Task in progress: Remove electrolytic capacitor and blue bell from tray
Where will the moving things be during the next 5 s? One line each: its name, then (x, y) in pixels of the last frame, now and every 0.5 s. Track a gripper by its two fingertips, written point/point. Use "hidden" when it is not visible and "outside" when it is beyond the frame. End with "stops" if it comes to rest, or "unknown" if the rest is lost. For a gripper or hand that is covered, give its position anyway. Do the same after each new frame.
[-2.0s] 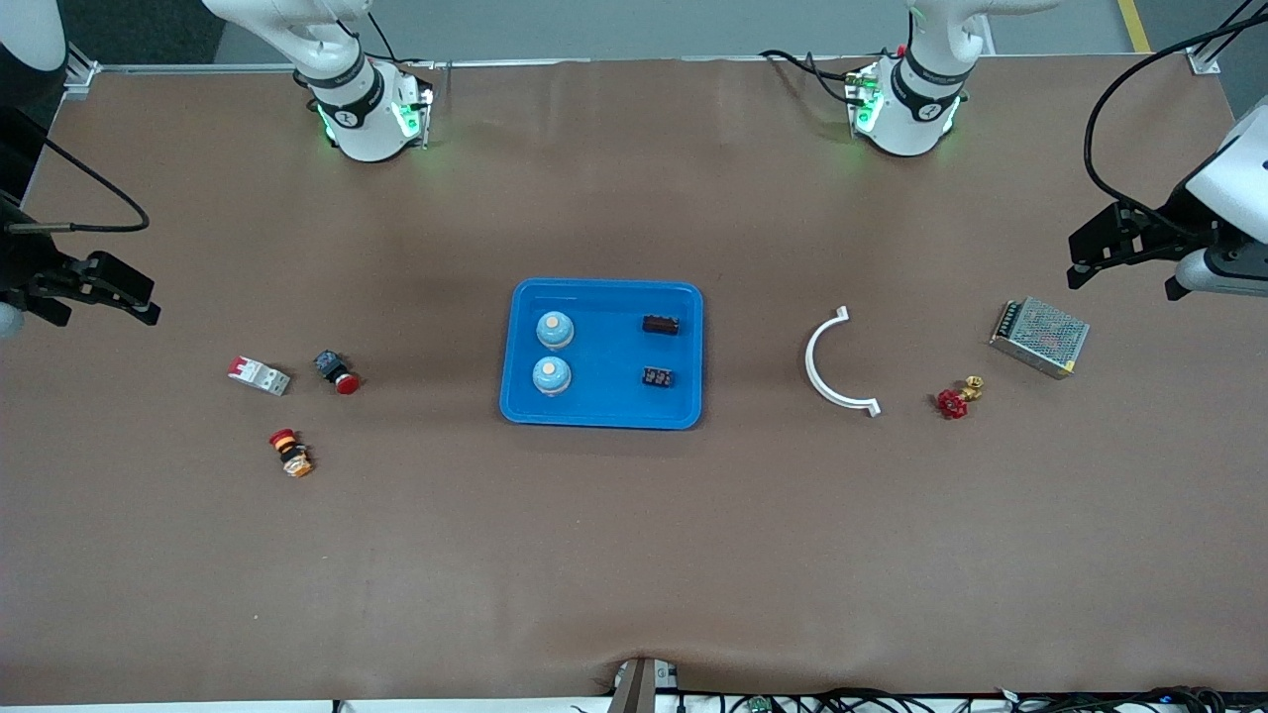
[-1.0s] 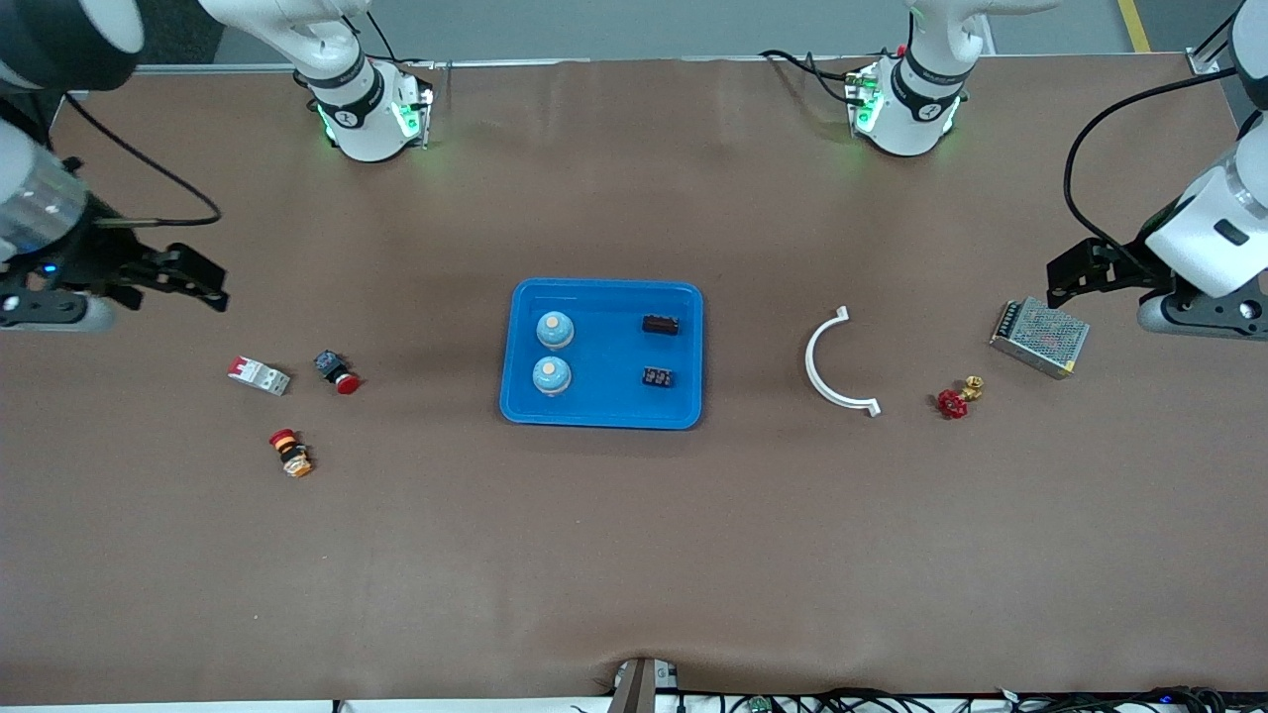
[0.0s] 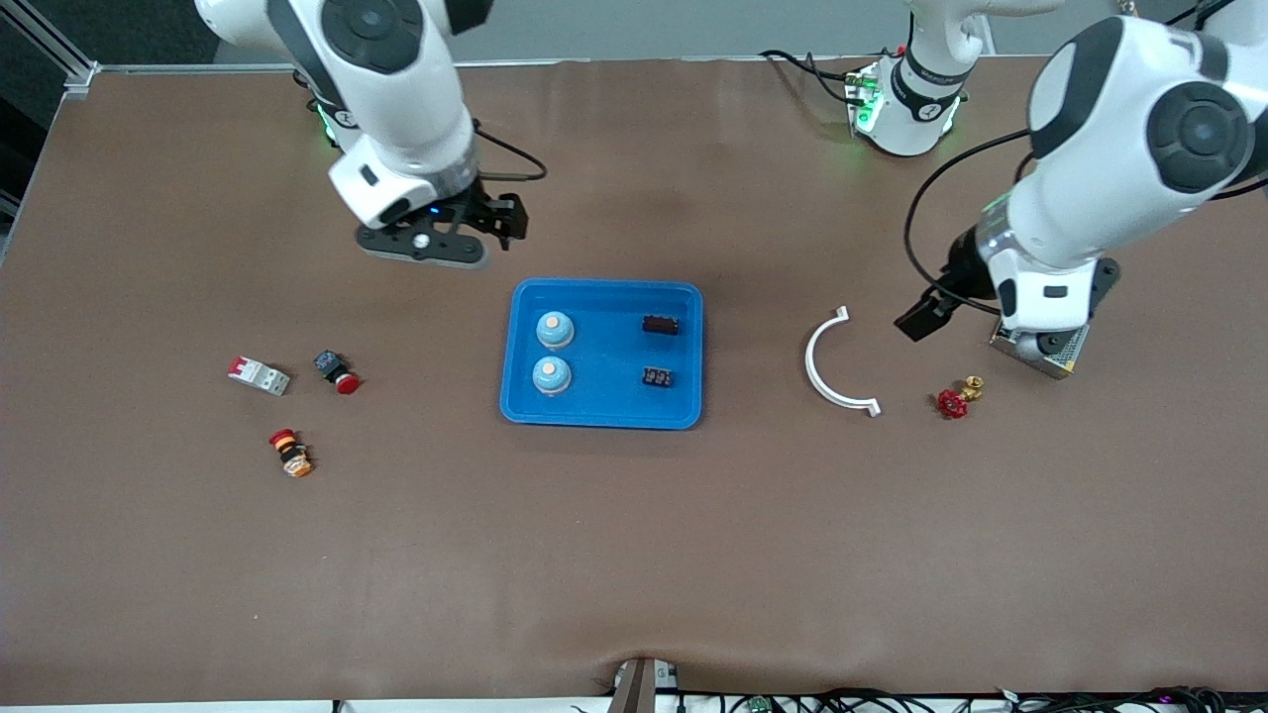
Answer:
robot's left gripper: (903, 327)/(945, 278) (809, 348)/(826, 288) (738, 359)/(746, 301) (687, 375)/(692, 320) (674, 393)/(677, 340) (664, 402)/(670, 352) (658, 403)/(665, 355) (650, 402)/(658, 355) (652, 396)/(655, 370) (649, 394)/(653, 377) (671, 360)/(684, 347)
robot's right gripper: (433, 233)/(504, 242) (511, 263)/(574, 270) (532, 293)/(590, 299) (545, 323)/(598, 324) (537, 330)/(588, 327) (526, 341)/(576, 336) (531, 334)/(581, 328) (537, 326)/(585, 319) (533, 327)/(581, 320) (532, 329)/(578, 322) (538, 330)/(572, 325)

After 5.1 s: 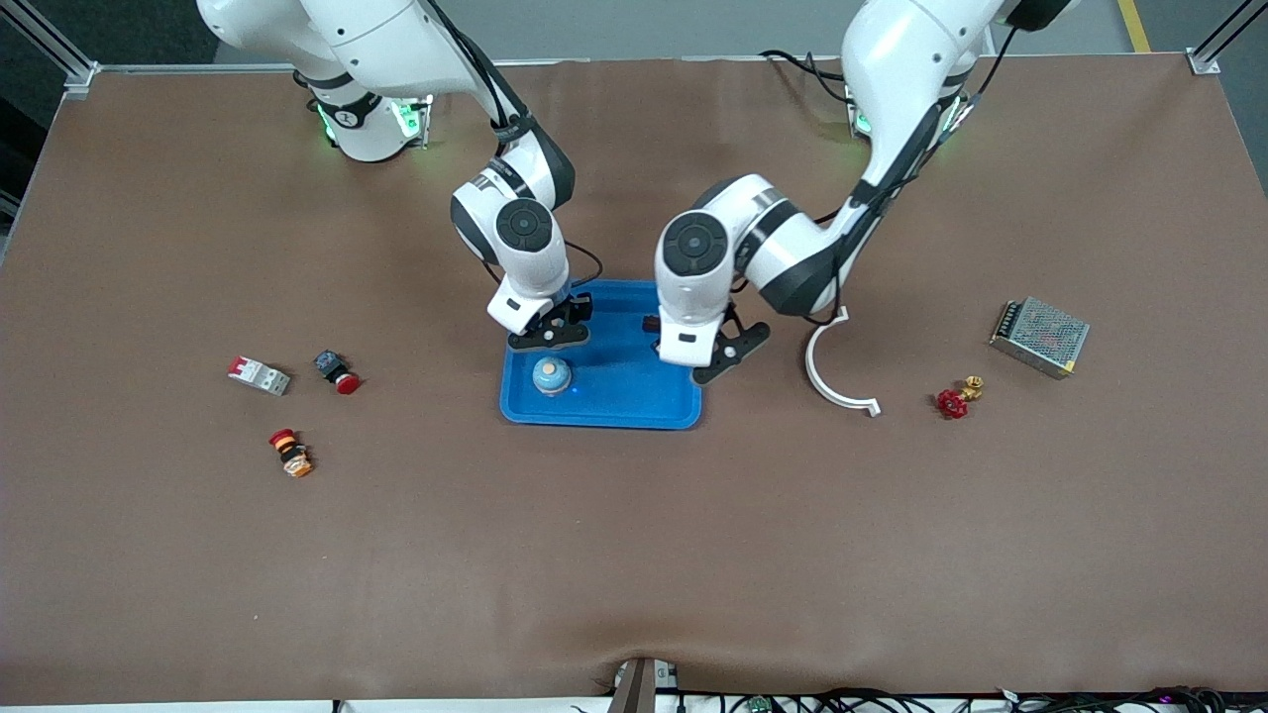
blue bell: hidden hidden hidden hidden (236, 308) (228, 311) (240, 314) (255, 317) (271, 320) stops
robot's left gripper: (684, 351)/(700, 340) (770, 336)/(788, 331) (829, 341)/(848, 339) (874, 357)/(893, 356) (880, 353)/(899, 353) (875, 351)/(893, 350) (874, 352)/(893, 351) (860, 353)/(906, 346) (833, 366)/(878, 341) (792, 372)/(821, 330) (748, 365)/(763, 317)
robot's right gripper: (538, 330)/(572, 325) (534, 321)/(569, 317) (464, 303)/(503, 294) (295, 305)/(335, 284) (192, 313)/(227, 288) (211, 319)/(243, 295) (226, 320)/(257, 298) (238, 323)/(267, 302) (255, 328)/(284, 307) (246, 331)/(286, 302) (219, 318)/(261, 287)

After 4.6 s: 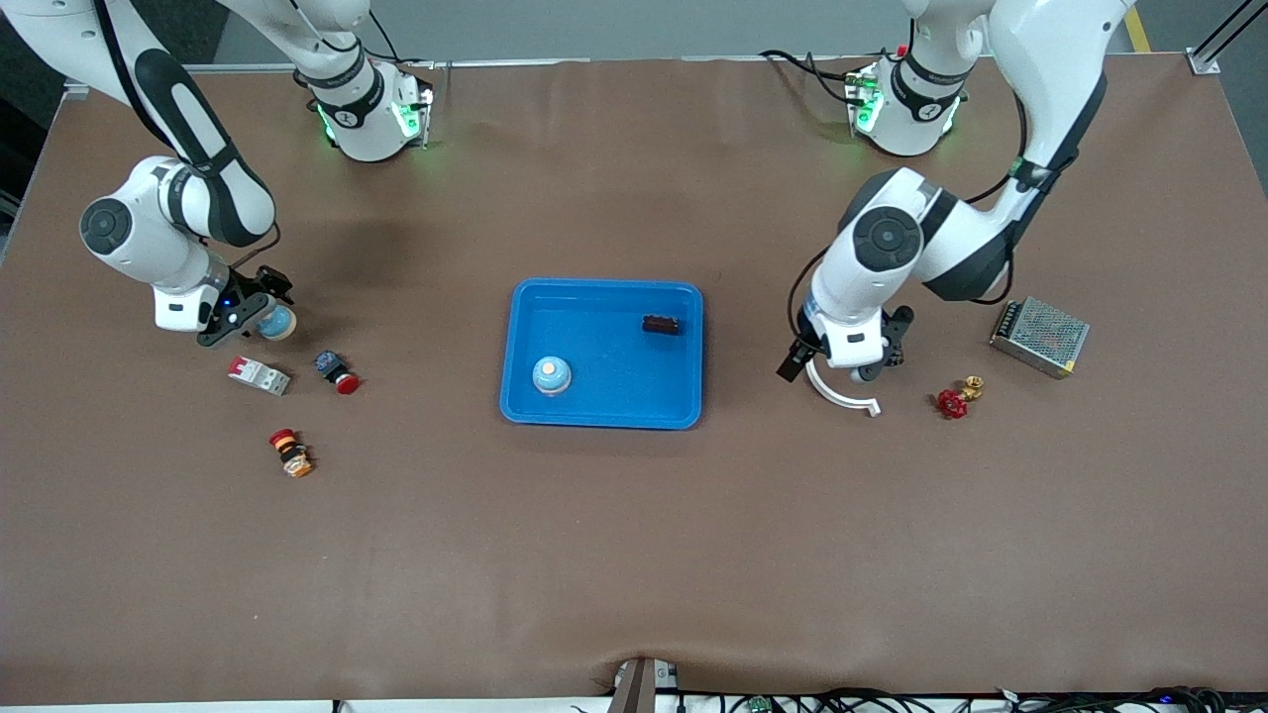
robot's left gripper: (786, 371)/(814, 329) (744, 364)/(758, 316) (703, 342)/(713, 294) (674, 348)/(681, 300) (659, 349)/(666, 301) (659, 354)/(666, 307) (661, 353)/(666, 317) (658, 341)/(661, 326) (668, 336)/(677, 322) (693, 328)/(706, 317) (724, 324)/(741, 319)
robot's right gripper: (245, 331)/(285, 301) (212, 315)/(256, 285) (181, 289)/(242, 263) (275, 277)/(343, 264) (387, 299)/(453, 297) (465, 337)/(524, 340) (505, 363)/(560, 367) (512, 373)/(565, 377) (528, 370)/(578, 372) stops

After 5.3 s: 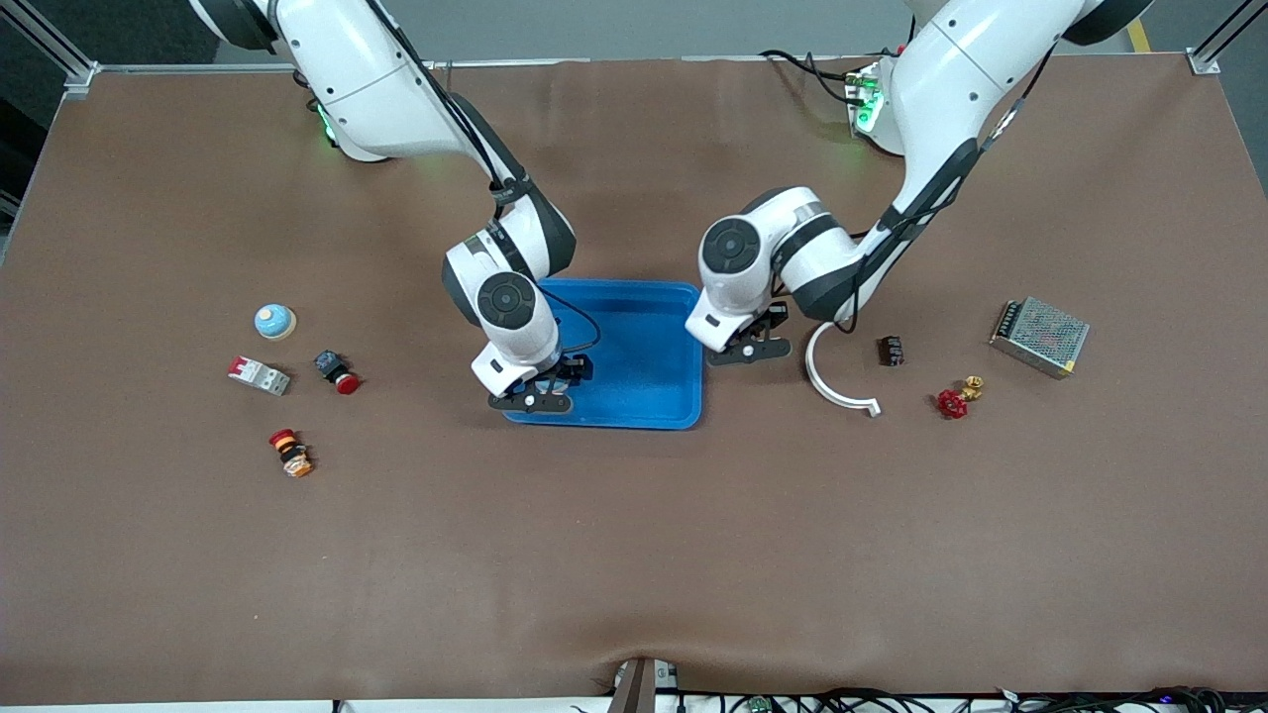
blue bell: (551, 374) (551, 374) (530, 378) (415, 401) (300, 423) (214, 440) (223, 443) (232, 446) (239, 447) stops
robot's left gripper: (738, 334)/(755, 331) (768, 339)/(784, 338) (769, 340)/(786, 340) (772, 348)/(788, 347) (764, 356)/(780, 355) (755, 358)/(789, 356) (747, 367)/(796, 360) (776, 393)/(825, 381) (851, 424)/(901, 410) (936, 443)/(988, 431) (1007, 451)/(1061, 442)
robot's right gripper: (526, 378)/(576, 380) (535, 382)/(570, 383) (527, 375)/(563, 376) (393, 376)/(435, 367) (244, 420)/(283, 396) (195, 462)/(226, 430) (208, 473)/(232, 439) (221, 468)/(244, 436) (228, 467)/(250, 435) (228, 467)/(251, 436) (220, 473)/(253, 428)

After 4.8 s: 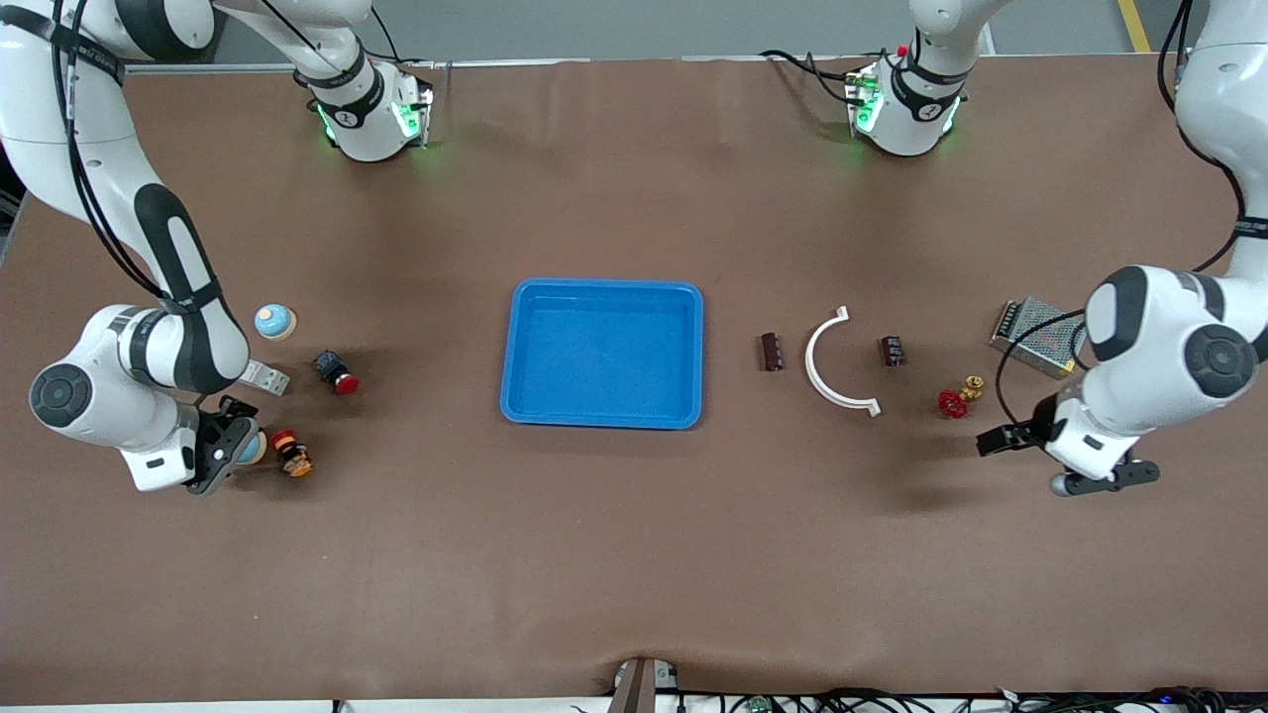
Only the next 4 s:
robot's left gripper: (984, 450)/(1037, 440) (1042, 449)/(1097, 440) (1074, 441)/(1131, 434) (1084, 428)/(1142, 422) (1139, 401)/(1206, 398) (1116, 352)/(1194, 345) (1112, 274)/(1202, 276) (1116, 265)/(1208, 267) (1116, 265)/(1206, 265)
robot's right gripper: (224, 471)/(252, 431) (228, 464)/(262, 420) (196, 419)/(247, 378) (144, 341)/(216, 317) (86, 290)/(167, 286) (81, 257)/(159, 262) (63, 236)/(145, 239) stops

